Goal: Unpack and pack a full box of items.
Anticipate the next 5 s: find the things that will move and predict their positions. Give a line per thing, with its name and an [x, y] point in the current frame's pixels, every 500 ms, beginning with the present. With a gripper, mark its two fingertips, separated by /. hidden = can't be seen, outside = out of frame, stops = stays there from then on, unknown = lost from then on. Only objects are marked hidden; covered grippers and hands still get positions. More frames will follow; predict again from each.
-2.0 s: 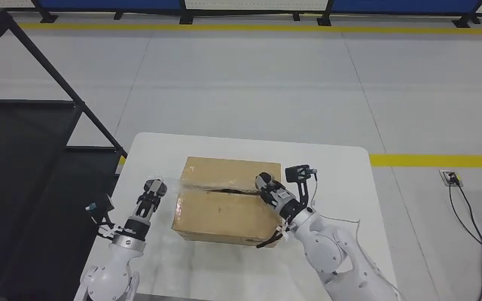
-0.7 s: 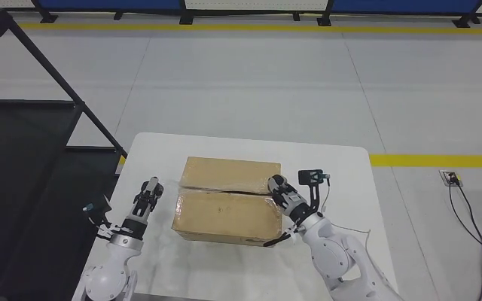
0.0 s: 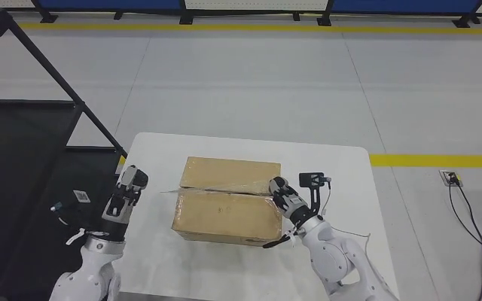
clear tape strip: [223, 188] [224, 189] [224, 190] [226, 192] [223, 196] [219, 198] [221, 197] [221, 196] [217, 193] [213, 190] [214, 188]
robot's left gripper: [138, 171]/[132, 166] [152, 205]/[141, 192] [166, 193]/[155, 176] [157, 193]/[137, 173] [155, 228]/[150, 208] [160, 219]/[155, 200] [165, 216]/[159, 198] [168, 215]/[153, 193] [166, 200]/[134, 172] [165, 191]/[127, 162] [163, 185]/[134, 159]
robot's right gripper: [270, 179]/[270, 179] [269, 179]/[269, 179] [270, 181]/[270, 181] [269, 181]/[269, 181] [267, 179]/[267, 179] [261, 180]/[261, 180] [268, 182]/[269, 182] [266, 184]/[266, 184] [262, 188]/[262, 188] [257, 192]/[257, 192] [249, 198]/[249, 198]

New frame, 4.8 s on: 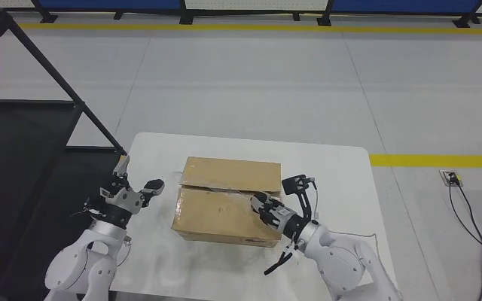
clear tape strip: [215, 188] [212, 189] [212, 191] [227, 193] [243, 178] [255, 169] [257, 168] [252, 170] [244, 173] [237, 177] [230, 182]
robot's left gripper: [161, 183]/[124, 155] [138, 186]/[111, 164] [132, 183]/[110, 173] [137, 183]/[118, 175] [185, 197]/[176, 208] [193, 200]/[192, 224] [201, 191]/[227, 241] [213, 200]/[225, 223] [214, 206]/[214, 207] [199, 205]/[200, 205] [174, 199]/[174, 199]
robot's right gripper: [250, 198]/[250, 197] [245, 201]/[245, 201] [238, 188]/[238, 188] [241, 179]/[241, 179] [274, 146]/[274, 146] [283, 140]/[282, 140] [296, 129]/[295, 129] [292, 125]/[291, 125] [290, 124]/[290, 124] [281, 143]/[281, 143] [277, 171]/[277, 171]

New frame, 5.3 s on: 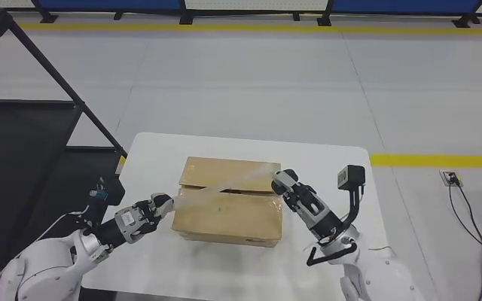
clear tape strip: [225, 186] [220, 187] [219, 190] [223, 191] [225, 188] [230, 186] [229, 185] [229, 184] [228, 184] [224, 189] [219, 195]
robot's left gripper: [174, 199]/[174, 199] [159, 188]/[159, 189] [168, 182]/[168, 182] [175, 181]/[175, 181] [174, 178]/[178, 184] [176, 178]/[179, 183] [180, 181]/[182, 184] [181, 188]/[181, 188] [180, 187]/[180, 187] [179, 196]/[180, 197] [181, 209]/[181, 209]
robot's right gripper: [277, 172]/[277, 172] [272, 184]/[273, 184] [272, 186]/[272, 186] [275, 189]/[275, 189] [278, 185]/[278, 185] [292, 168]/[293, 169] [268, 172]/[268, 172] [282, 144]/[285, 159] [285, 141]/[287, 170] [273, 153]/[276, 181] [258, 148]/[263, 175]

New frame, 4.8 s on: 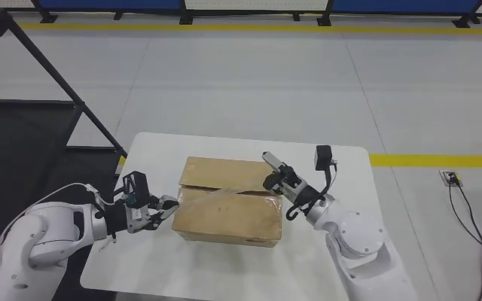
robot's left gripper: [181, 204]/[181, 204] [169, 208]/[169, 209] [162, 202]/[162, 203] [166, 194]/[167, 194] [169, 189]/[169, 189] [170, 187]/[171, 187] [171, 188]/[171, 188] [172, 187]/[172, 188] [172, 187]/[172, 188] [173, 185]/[175, 190] [156, 162]/[171, 212]
robot's right gripper: [265, 152]/[269, 178] [245, 151]/[257, 179] [258, 134]/[274, 161] [232, 157]/[256, 157] [242, 170]/[258, 162] [242, 188]/[267, 168] [244, 193]/[261, 179] [254, 182]/[255, 182] [264, 185]/[265, 185] [269, 188]/[269, 188] [267, 188]/[267, 188]

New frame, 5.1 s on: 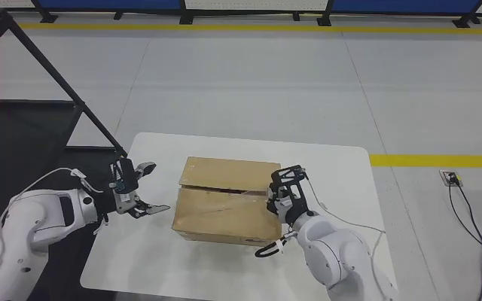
clear tape strip: [228, 200] [228, 201] [228, 201] [228, 201] [225, 200] [220, 196] stops
robot's left gripper: [153, 161]/[170, 211] [154, 185]/[171, 211] [156, 198]/[158, 207] [166, 205]/[170, 206] [173, 203]/[173, 203] [160, 183]/[160, 183] [163, 176]/[163, 177] [167, 174]/[168, 175] stops
robot's right gripper: [267, 188]/[268, 188] [263, 187]/[263, 187] [264, 186]/[265, 186] [264, 185]/[264, 185] [264, 184]/[264, 184] [265, 186]/[266, 186] [267, 194]/[268, 194] [264, 192]/[264, 192] [265, 193]/[265, 193] [259, 190]/[274, 192] [264, 186]/[279, 189]

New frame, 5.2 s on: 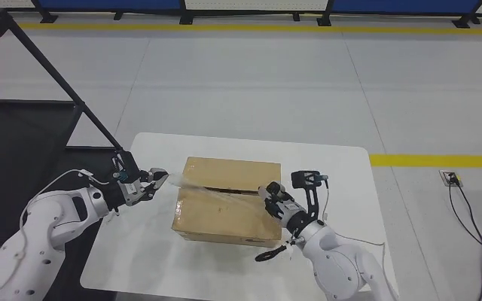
clear tape strip: [217, 195] [212, 196] [211, 193] [212, 189] [214, 185] [218, 186] [221, 190] [221, 195] [220, 196] stops
robot's left gripper: [170, 173]/[170, 174] [172, 173]/[172, 173] [172, 171]/[173, 172] [172, 171]/[172, 171] [171, 171]/[171, 171] [172, 175]/[172, 175] [173, 178]/[174, 179] [163, 166]/[176, 192] [135, 153]/[163, 194] [156, 174]/[177, 216] [164, 175]/[185, 215]
robot's right gripper: [257, 187]/[268, 187] [244, 221]/[245, 221] [239, 218]/[240, 218] [246, 200]/[247, 199] [256, 187]/[256, 187] [261, 188]/[261, 188] stops

